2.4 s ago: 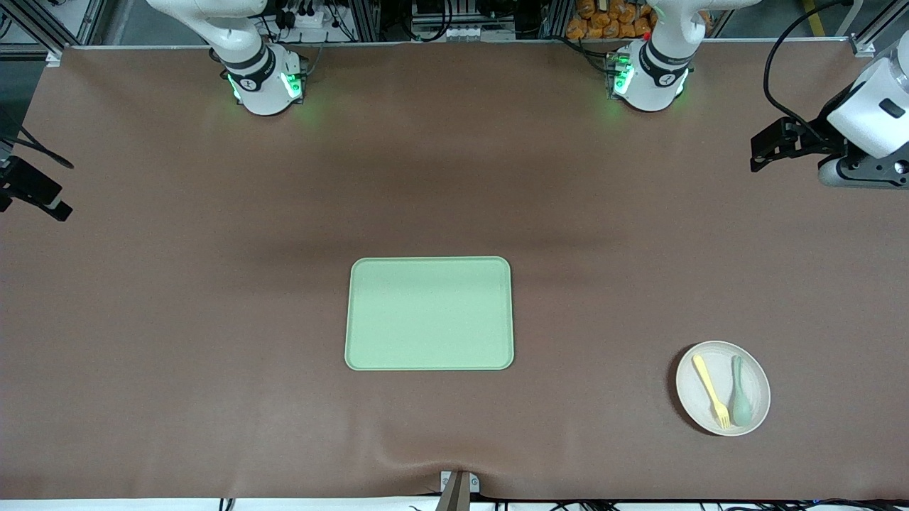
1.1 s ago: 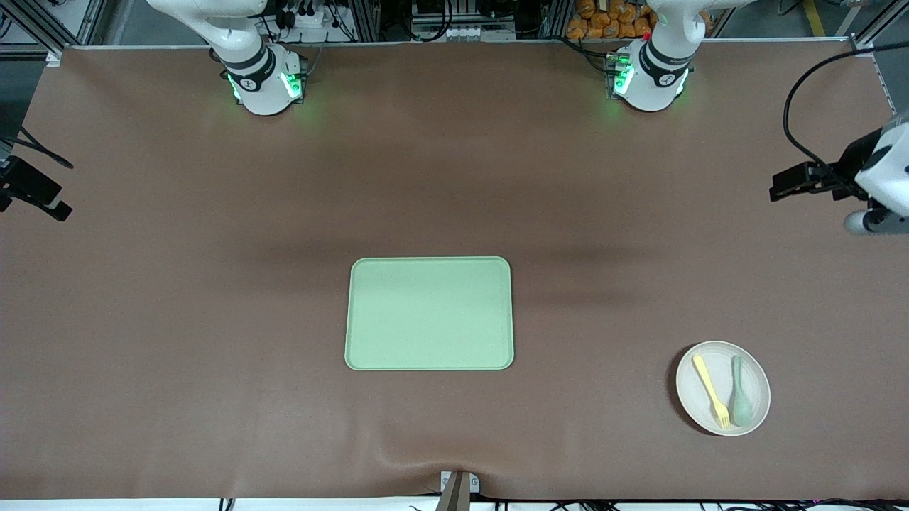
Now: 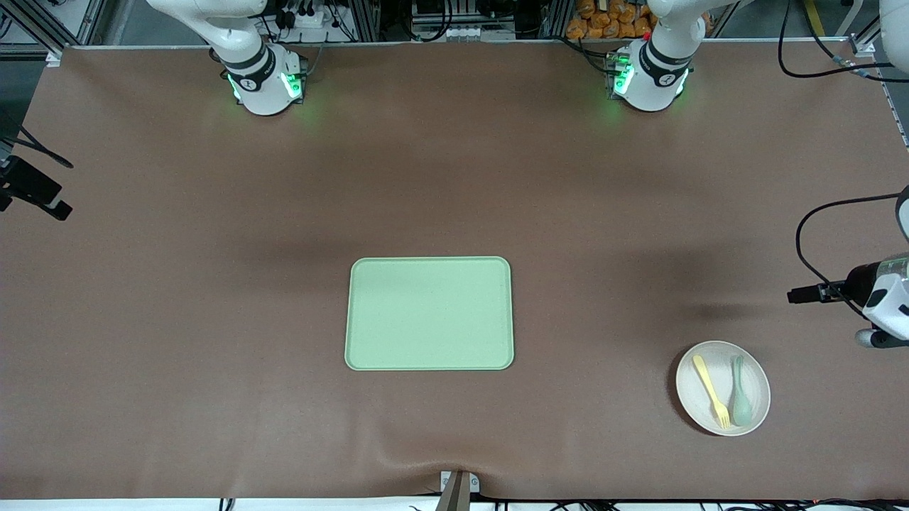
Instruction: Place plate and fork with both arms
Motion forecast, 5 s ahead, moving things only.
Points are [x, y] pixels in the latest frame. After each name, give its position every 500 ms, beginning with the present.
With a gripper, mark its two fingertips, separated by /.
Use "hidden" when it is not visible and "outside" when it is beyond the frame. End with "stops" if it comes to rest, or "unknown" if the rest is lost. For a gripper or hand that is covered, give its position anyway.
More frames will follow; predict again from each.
round beige plate: [723, 387] [723, 387] [723, 387] [723, 387] [723, 387] [723, 387] [723, 387] [720, 389] [708, 386] [682, 376] [611, 357]
yellow fork: [712, 392] [712, 392] [712, 392] [712, 392] [712, 392] [712, 392] [712, 392] [711, 393] [699, 389] [672, 378] [602, 357]
pale green spoon: [740, 392] [740, 392] [740, 392] [740, 392] [740, 392] [740, 392] [740, 392] [738, 394] [727, 391] [701, 382] [629, 365]
robot's left gripper: [792, 298]/[835, 293] [782, 327]/[823, 323] [790, 340]/[832, 335] [789, 350]/[829, 344] [778, 380]/[813, 371] [761, 388]/[794, 379] [758, 388]/[786, 380] [750, 389]/[764, 385] [758, 388]/[760, 387] [733, 374]/[735, 374] [656, 360]/[657, 360]

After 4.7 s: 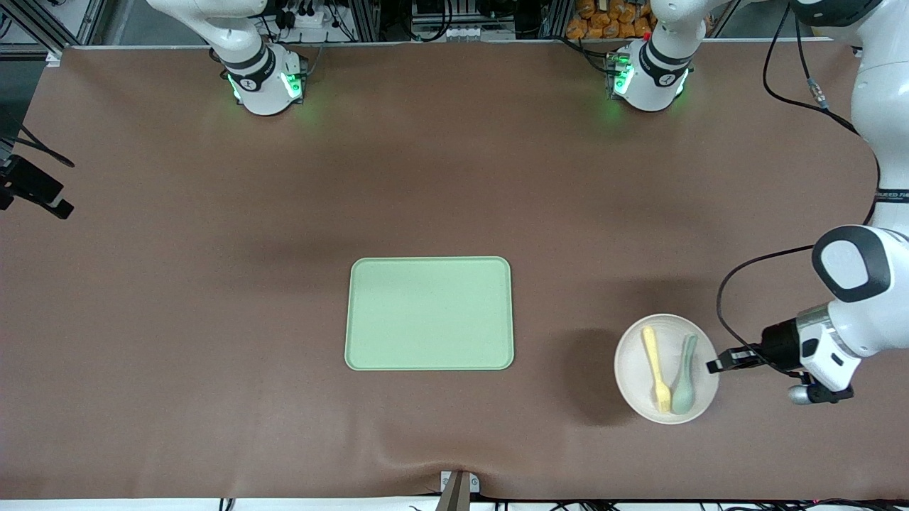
round beige plate: [666, 369] [564, 346] [505, 342] [461, 333] [449, 324] [445, 320] stops
yellow fork: [656, 370] [556, 346] [499, 345] [456, 336] [444, 325] [441, 321] [439, 317] stops
pale green spoon: [685, 376] [583, 355] [525, 351] [480, 340] [467, 328] [461, 328] [455, 330] [450, 332] stops
robot's left gripper: [709, 368]/[710, 368] [607, 347]/[608, 347] [550, 341]/[552, 341] [500, 332]/[501, 331] [487, 319]/[489, 319] [482, 314]/[484, 314] [473, 318]/[495, 316] [520, 339]/[560, 332] [594, 335]/[638, 322] [660, 305]/[710, 288] [732, 239]/[790, 227]
robot's right gripper: [10, 205]/[67, 213] [10, 205]/[67, 213] [10, 205]/[66, 213] [9, 205]/[65, 213] [8, 204]/[64, 213] [7, 204]/[64, 213] [8, 204]/[65, 213] [20, 207]/[76, 216] [78, 242]/[127, 250] [112, 261]/[156, 272] [184, 281]/[217, 304]

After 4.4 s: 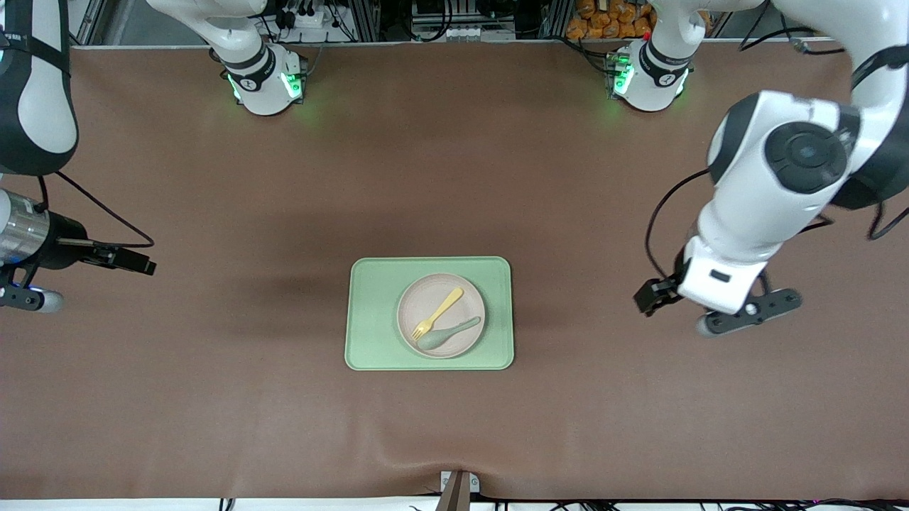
robot's left gripper: [649, 310]/[698, 294] [726, 246]/[783, 234] [767, 182]/[830, 180] [754, 157]/[818, 163] [754, 140]/[817, 149] [777, 142]/[839, 148] [785, 143]/[847, 149] [778, 143]/[839, 148] [754, 166]/[813, 170] [732, 168]/[791, 173] [727, 169]/[785, 173]
robot's right gripper: [106, 260]/[151, 269] [173, 278]/[207, 301] [260, 289]/[290, 317] [327, 306]/[354, 338] [377, 312]/[401, 342] [408, 313]/[430, 340] [427, 302]/[445, 322] [433, 296]/[450, 314] [433, 297]/[448, 313] [436, 299]/[450, 314] [440, 300]/[450, 311]

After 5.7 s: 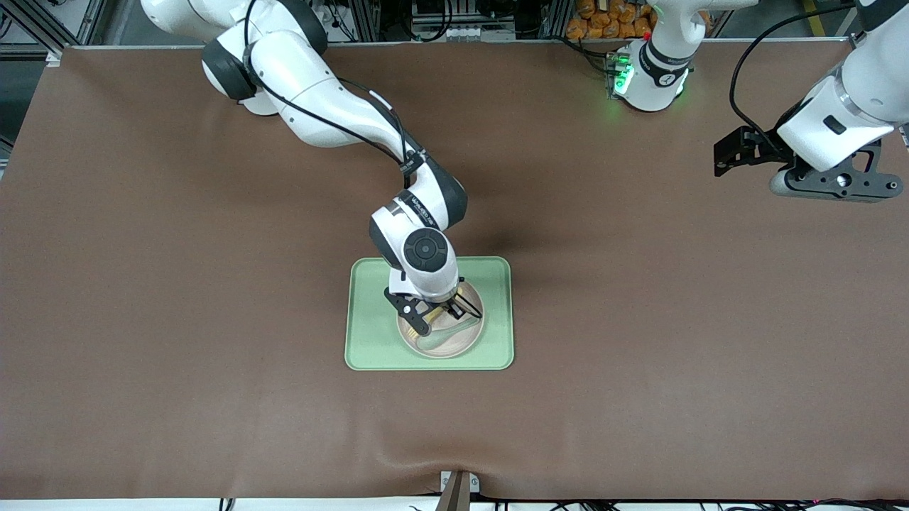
yellow fork: [436, 312] [418, 312] [401, 312] [380, 316] stops
robot's left gripper: [718, 172]/[776, 177] [724, 171]/[783, 178] [727, 172]/[787, 175] [728, 172]/[789, 175] [723, 174]/[783, 177] [723, 175]/[782, 178] [723, 176]/[782, 178] [724, 176]/[783, 178] [730, 175]/[791, 178] [743, 175]/[803, 176] [747, 172]/[807, 172]
robot's right gripper: [441, 301]/[446, 307] [437, 300]/[443, 306] [399, 305]/[407, 309] [372, 305]/[381, 308] [369, 307]/[377, 309] [373, 304]/[382, 306] [349, 303]/[382, 311] [303, 316]/[341, 331] [219, 305]/[258, 323] [156, 275]/[201, 290] [83, 229]/[135, 248]

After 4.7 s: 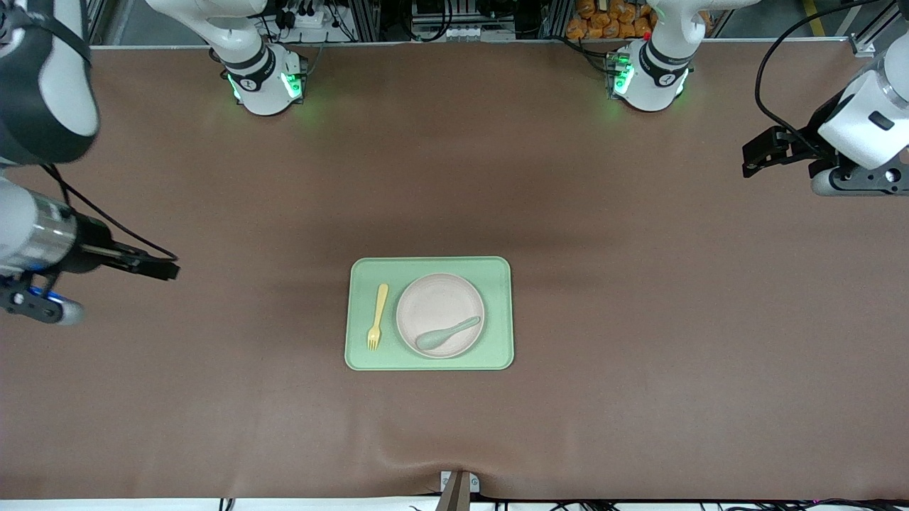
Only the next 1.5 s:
robot's right gripper: [129, 256]/[176, 273] [67, 211]/[121, 230] [62, 194]/[118, 207] [34, 206]/[94, 213]

